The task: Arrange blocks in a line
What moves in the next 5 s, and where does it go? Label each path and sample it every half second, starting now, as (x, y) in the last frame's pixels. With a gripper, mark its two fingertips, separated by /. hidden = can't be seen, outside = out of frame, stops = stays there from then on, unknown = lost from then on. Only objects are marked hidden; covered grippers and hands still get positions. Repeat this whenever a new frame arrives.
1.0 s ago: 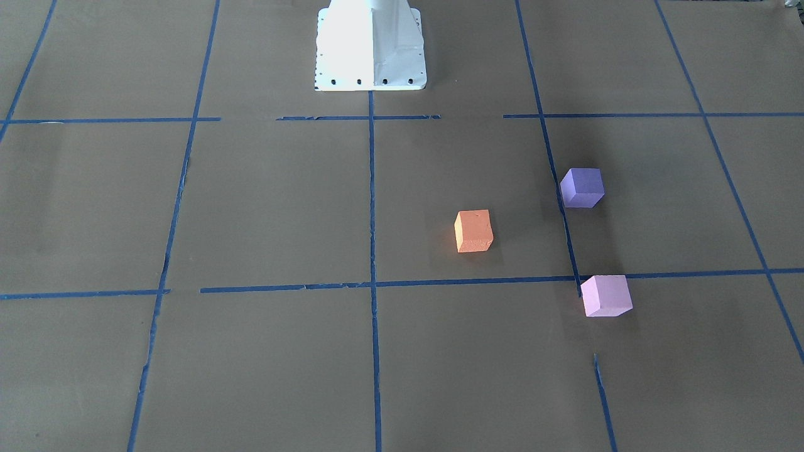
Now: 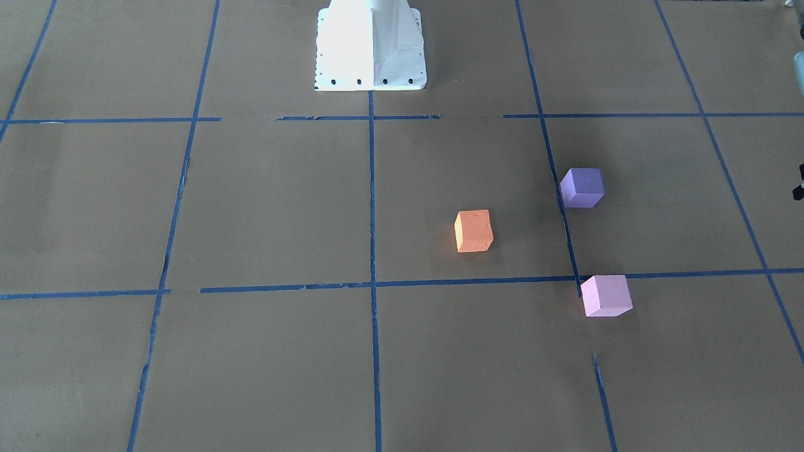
orange block: (474, 231) (474, 231) (474, 231) (474, 231) (474, 232) (476, 235) (501, 236) (548, 235) (593, 234) stops
robot's left gripper: outside/(794, 198) (760, 228)/(709, 212) (587, 228)/(542, 219) (503, 231)/(459, 233) (491, 230)/(449, 233) (484, 230)/(448, 232) (512, 232)/(486, 232) (590, 234)/(564, 232) (602, 234)/(576, 232) (608, 235)/(571, 233) (658, 237)/(610, 236)

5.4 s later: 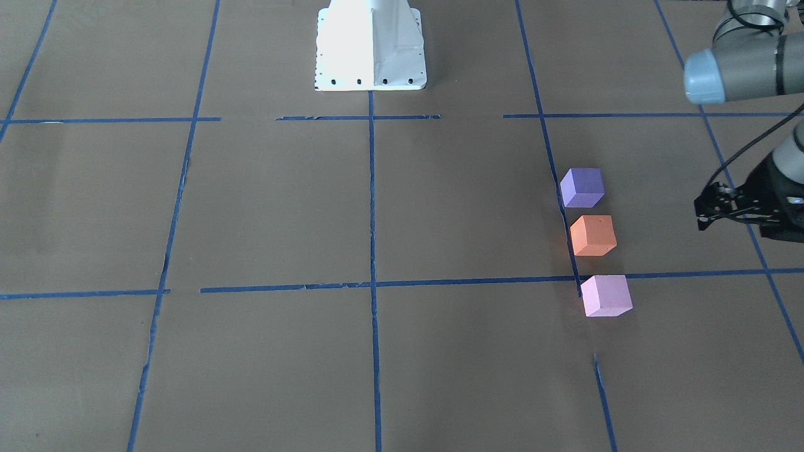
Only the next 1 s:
robot's left gripper: (758, 233)/(701, 226) outside outside

